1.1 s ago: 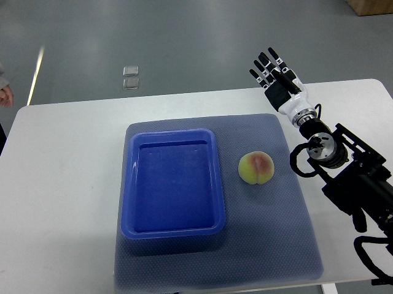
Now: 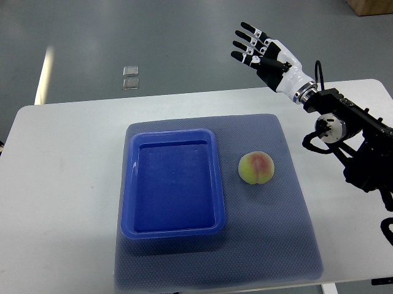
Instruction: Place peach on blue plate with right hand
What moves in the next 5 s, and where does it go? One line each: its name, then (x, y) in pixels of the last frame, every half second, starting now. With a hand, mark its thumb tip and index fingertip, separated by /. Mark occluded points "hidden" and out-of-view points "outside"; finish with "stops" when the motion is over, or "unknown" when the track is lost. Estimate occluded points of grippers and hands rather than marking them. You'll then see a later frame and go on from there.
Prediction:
yellow-red peach: (256, 168) (256, 168) (256, 168) (256, 168) (256, 168) (256, 168) (262, 144) (280, 85) (250, 71) (179, 118) (169, 155)
right robot hand: (252, 64)/(242, 24) (266, 101)/(243, 67) (281, 138)/(244, 110) (273, 159)/(241, 129) (267, 170)/(238, 142) (261, 181)/(236, 155) (267, 159)/(244, 135) (285, 102)/(257, 75) (256, 90)/(226, 61) (185, 134)/(160, 110) (173, 169)/(152, 146)

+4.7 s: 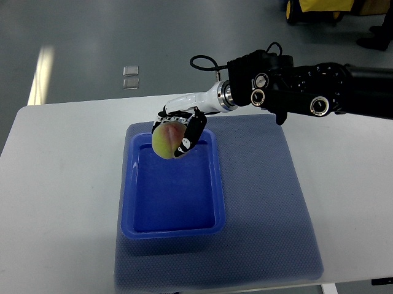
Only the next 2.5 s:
yellow-red peach: (171, 140) (168, 165) (170, 175) stops
right robot hand: (176, 155)/(152, 132) (172, 179)/(151, 156) (175, 179)/(149, 149) (197, 92)/(186, 51) (255, 70)/(247, 37) (294, 70)/(286, 45)

